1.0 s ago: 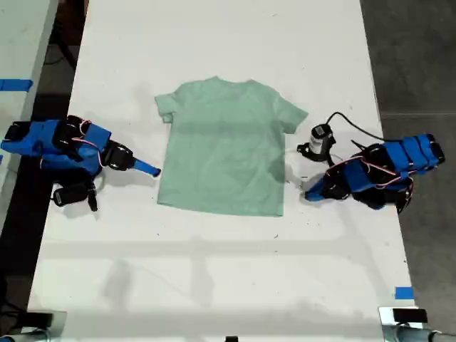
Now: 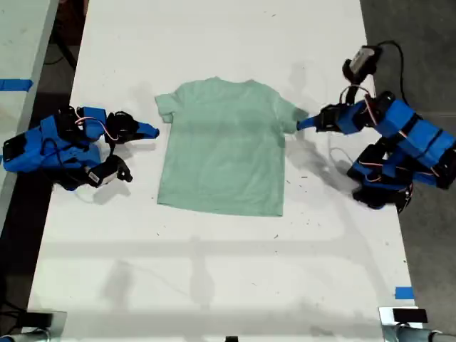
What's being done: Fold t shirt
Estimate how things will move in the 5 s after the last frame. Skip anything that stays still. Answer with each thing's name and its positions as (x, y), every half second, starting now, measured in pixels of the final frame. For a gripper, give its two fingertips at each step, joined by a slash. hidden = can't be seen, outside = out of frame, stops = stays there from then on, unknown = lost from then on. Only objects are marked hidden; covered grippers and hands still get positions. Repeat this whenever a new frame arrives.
robot's left gripper: (159, 136)/(159, 136) (158, 137)/(158, 137) (158, 137)/(158, 137) (158, 137)/(158, 137) (158, 137)/(158, 137) (158, 131)/(158, 131) (157, 125)/(157, 125) stops
robot's right gripper: (312, 128)/(325, 131) (310, 112)/(324, 117) (301, 107)/(302, 107) (247, 106)/(250, 106) (262, 103)/(275, 104) (310, 164)/(311, 164) (305, 167)/(306, 167) stops

